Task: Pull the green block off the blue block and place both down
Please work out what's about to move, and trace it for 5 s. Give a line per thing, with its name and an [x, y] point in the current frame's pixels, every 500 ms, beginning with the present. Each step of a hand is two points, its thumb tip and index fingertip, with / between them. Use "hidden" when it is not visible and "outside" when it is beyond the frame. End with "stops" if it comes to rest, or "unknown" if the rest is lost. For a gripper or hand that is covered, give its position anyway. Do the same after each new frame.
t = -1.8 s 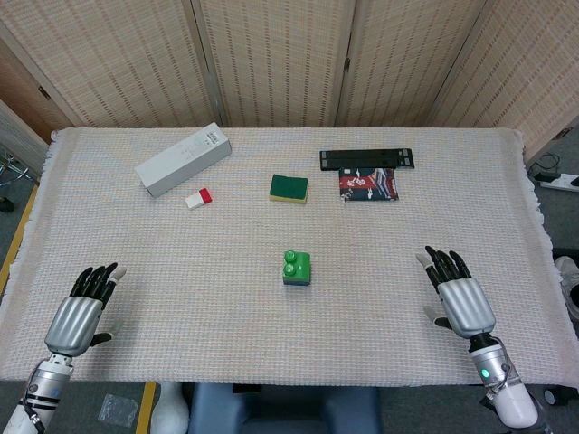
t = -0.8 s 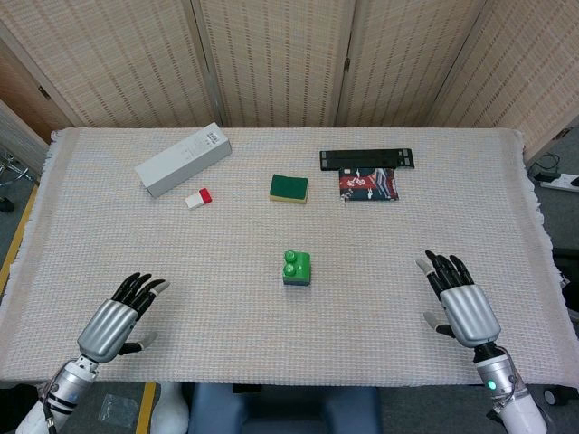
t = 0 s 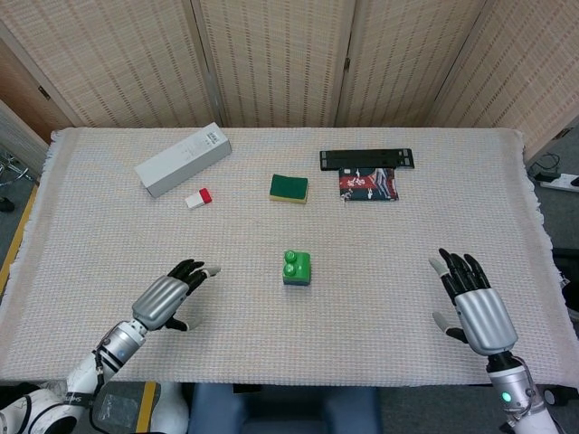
green toy block: [297, 266] [297, 266] [297, 266] [297, 266] [297, 266] [297, 266] [297, 266] [295, 264] [289, 257] [278, 255] [257, 246]
blue toy block: [297, 272] [297, 272] [297, 272] [297, 272] [297, 272] [297, 272] [297, 272] [296, 270] [291, 262] [283, 261] [264, 252]
left robot hand: [201, 319]/[220, 269] [223, 298]/[237, 259] [237, 291]/[253, 242] [254, 285]/[270, 237] [271, 284]/[287, 238] [283, 282]/[298, 240] [288, 282]/[301, 244] [287, 280]/[297, 246] [282, 272]/[290, 240] [272, 272]/[277, 237] [250, 265]/[254, 228]
right robot hand: [433, 313]/[430, 259] [432, 311]/[428, 257] [431, 309]/[426, 255] [433, 307]/[428, 253] [435, 305]/[432, 250] [436, 303]/[433, 248] [439, 301]/[436, 247] [441, 301]/[440, 245] [441, 301]/[439, 245] [433, 306]/[430, 249] [423, 309]/[418, 252]

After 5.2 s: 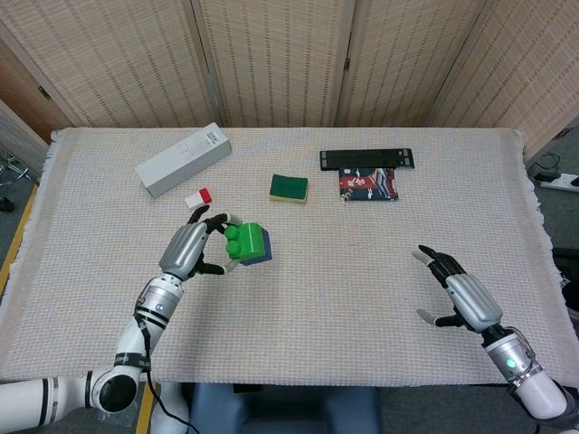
green toy block: [245, 241] [235, 249] [240, 251] [244, 252] [257, 254] [260, 253] [261, 255] stops
blue toy block: [254, 247] [247, 254] [252, 257] [256, 257] [267, 260] [271, 259] [272, 261] [274, 263] [273, 262] [271, 259] [270, 258]
left robot hand: [238, 260]/[242, 222] [229, 268]/[233, 230] [233, 270]/[237, 232] [238, 270]/[242, 233] [250, 273]/[254, 235] [253, 271]/[257, 234] [254, 272]/[258, 236] [256, 275]/[261, 239] stops
right robot hand: [418, 310]/[413, 252] [379, 300]/[373, 243] [345, 298]/[341, 245] [318, 291]/[315, 238] [290, 280]/[290, 228] [277, 280]/[276, 231] [276, 282]/[277, 239] [275, 279]/[276, 240] [274, 278]/[275, 240] stops

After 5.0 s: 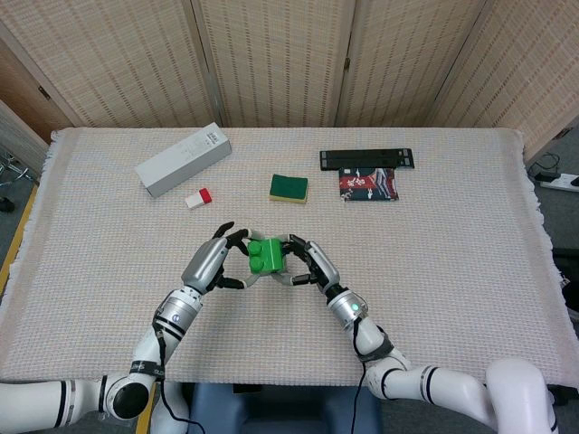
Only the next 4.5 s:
green toy block: [265, 256] [265, 253] [256, 247] [238, 251] [229, 262] [224, 264] [227, 268] [225, 276] stops
blue toy block: [270, 258] [274, 255] [281, 256] [298, 258] [320, 264] [325, 265] [327, 268] [314, 262] [295, 268] [297, 267]
left robot hand: [260, 274]/[264, 237] [260, 272]/[264, 234] [251, 266]/[254, 229] [233, 269]/[236, 233] [225, 279]/[227, 248] [221, 280]/[223, 250] [223, 283]/[225, 253] [222, 292]/[223, 243] [218, 290]/[221, 236] [166, 307]/[170, 248]
right robot hand: [272, 274]/[274, 238] [276, 272]/[278, 237] [284, 272]/[283, 238] [301, 274]/[298, 240] [322, 278]/[319, 247] [327, 278]/[324, 248] [327, 281]/[326, 250] [329, 279]/[327, 231] [341, 279]/[336, 226] [401, 294]/[388, 242]

